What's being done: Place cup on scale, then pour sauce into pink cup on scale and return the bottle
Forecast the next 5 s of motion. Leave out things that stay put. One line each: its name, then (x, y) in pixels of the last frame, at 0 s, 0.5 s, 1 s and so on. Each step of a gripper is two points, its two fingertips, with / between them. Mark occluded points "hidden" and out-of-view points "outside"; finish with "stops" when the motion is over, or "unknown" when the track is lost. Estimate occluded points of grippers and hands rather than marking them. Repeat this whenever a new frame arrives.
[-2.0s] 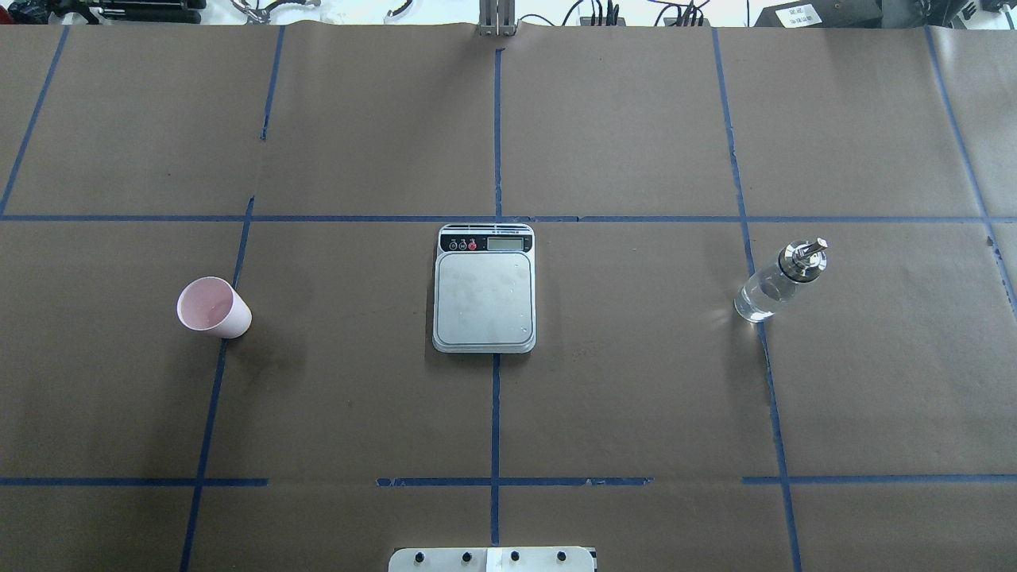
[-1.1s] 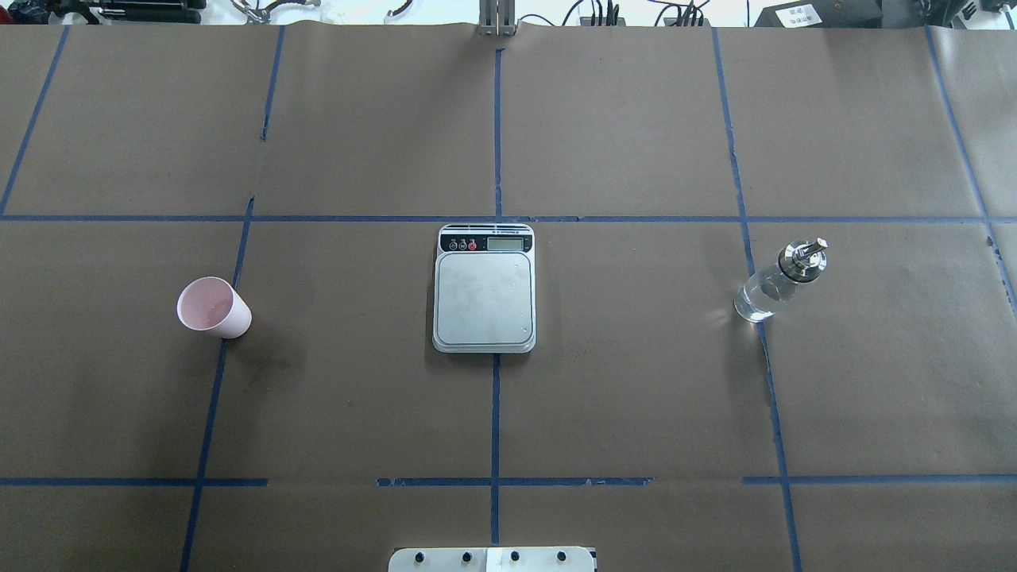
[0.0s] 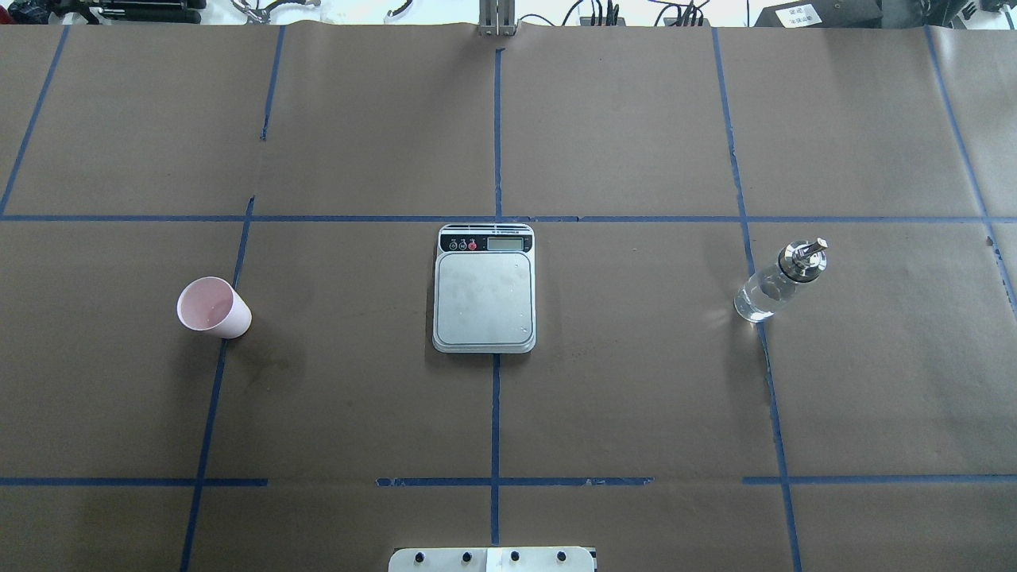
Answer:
pink cup: (213, 307) (213, 307) (213, 307) (213, 307) (216, 306) (221, 306) (227, 305) (337, 272) (459, 281) (482, 281) (480, 281)
left gripper: outside (114, 186)/(114, 195) (156, 218)/(156, 227) (199, 258)/(199, 268) (211, 280)/(208, 288) (206, 290)/(201, 296) (202, 300)/(194, 303) (324, 254)/(316, 261) (466, 256)/(460, 262) (487, 257)/(481, 264) (487, 257)/(480, 264)

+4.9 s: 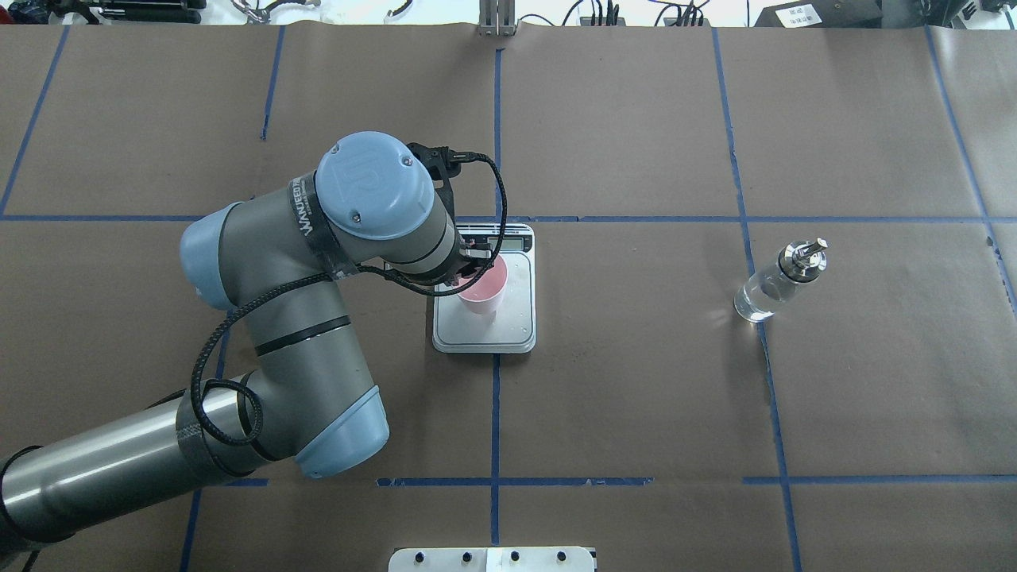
left gripper: (486, 257)/(480, 264) (489, 257)/(482, 264) (484, 253)/(472, 261) (393, 220)/(384, 232) (318, 192)/(312, 208) outside outside outside outside outside outside
right gripper: outside outside outside outside outside (829, 202)/(844, 191) (765, 259)/(770, 248) (787, 293)/(800, 275) (777, 310)/(847, 299) (751, 314)/(820, 305) (746, 310)/(815, 302)

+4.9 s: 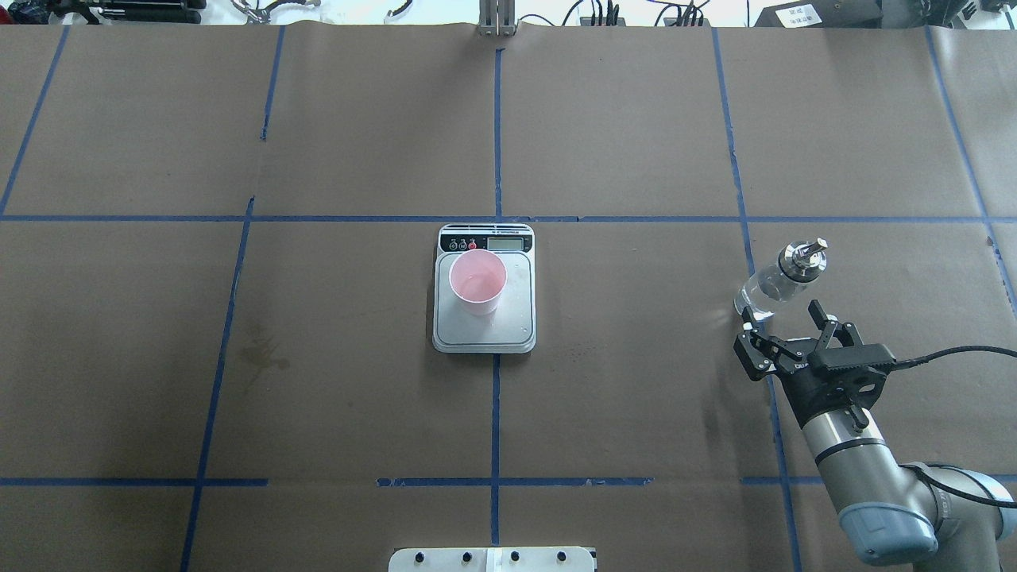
clear glass bottle with metal spout: (779, 283) (779, 283) (779, 283) (779, 283) (779, 283) (779, 283) (779, 283) (780, 282) (758, 265) (733, 248) (709, 242)
right gripper: (745, 311)/(815, 304) (747, 303)/(816, 296) (750, 294)/(819, 288) (753, 287)/(825, 282) (746, 282)/(813, 283) (751, 276)/(819, 278) (752, 273)/(819, 277) (754, 269)/(817, 278) (732, 253)/(794, 264) (706, 237)/(770, 248) (682, 233)/(744, 237)

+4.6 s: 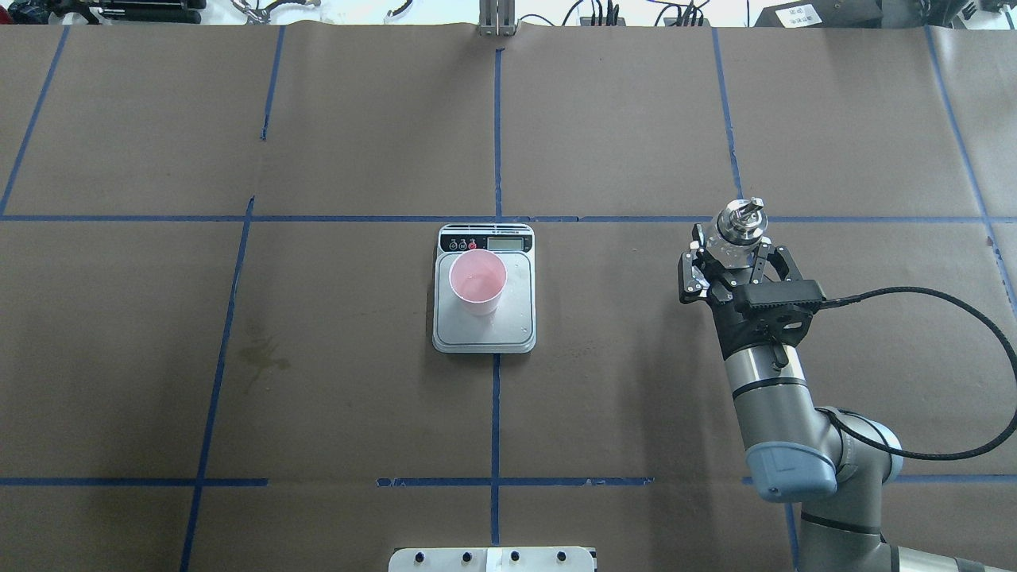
clear glass bottle with metal spout: (726, 243) (702, 242) (678, 240) (653, 238) (624, 235) (608, 235) (594, 246) (586, 256) stops
right gripper: (699, 232)/(763, 243) (675, 233)/(736, 235) (651, 234)/(710, 227) (626, 235)/(683, 219) (610, 241)/(642, 213) (600, 244)/(616, 211) (587, 253)/(595, 220) (577, 261)/(583, 231) stops

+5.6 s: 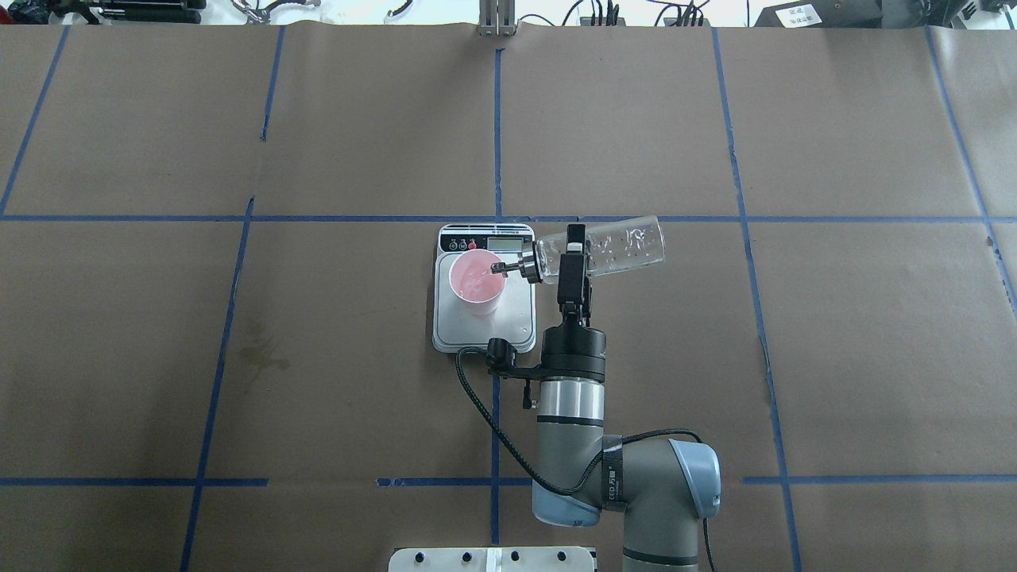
clear glass bottle with metal spout: (588, 251) (588, 250) (596, 251) (591, 253) (594, 263) (643, 268) (681, 273) (687, 277) (692, 281) (706, 274) (727, 257)
right gripper: (574, 261)/(575, 227) (575, 259)/(578, 226) (582, 258)/(592, 225) (569, 261)/(603, 226) (562, 266)/(619, 236) (615, 263)/(677, 255) (654, 262)/(721, 271) (658, 268)/(726, 274) (662, 274)/(730, 277) (676, 266)/(745, 269) (699, 245)/(768, 251)

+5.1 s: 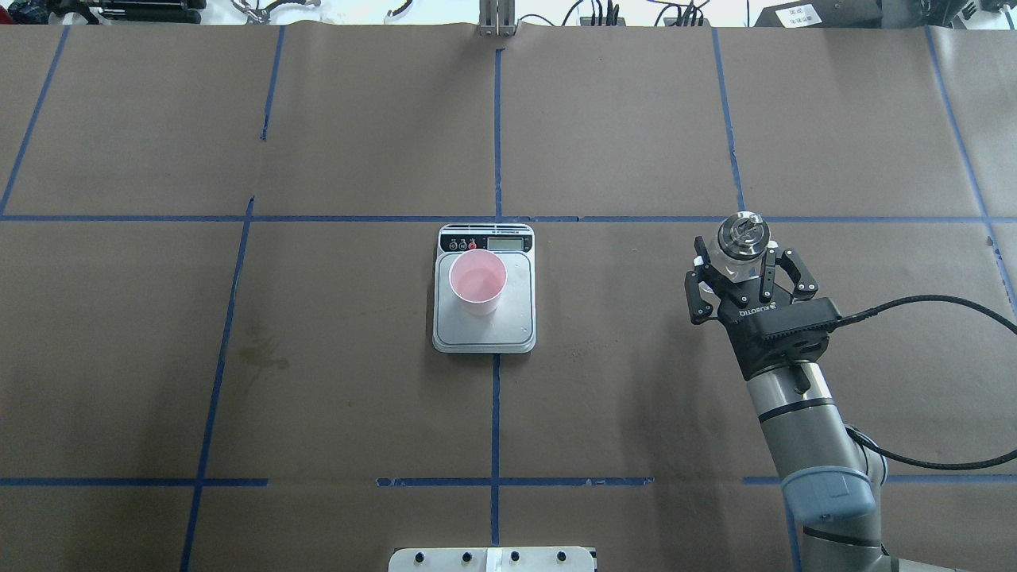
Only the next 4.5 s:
clear glass bottle with metal spout: (729, 256) (734, 260) (738, 267) (740, 271) (742, 273) (749, 277) stops
right gripper: (701, 243)/(771, 249) (704, 246)/(774, 254) (711, 254)/(778, 261) (714, 258)/(781, 264) (715, 259)/(782, 267) (723, 263)/(790, 269) (721, 266)/(793, 269) (718, 267)/(795, 268) (722, 252)/(797, 246) (762, 228)/(845, 228)

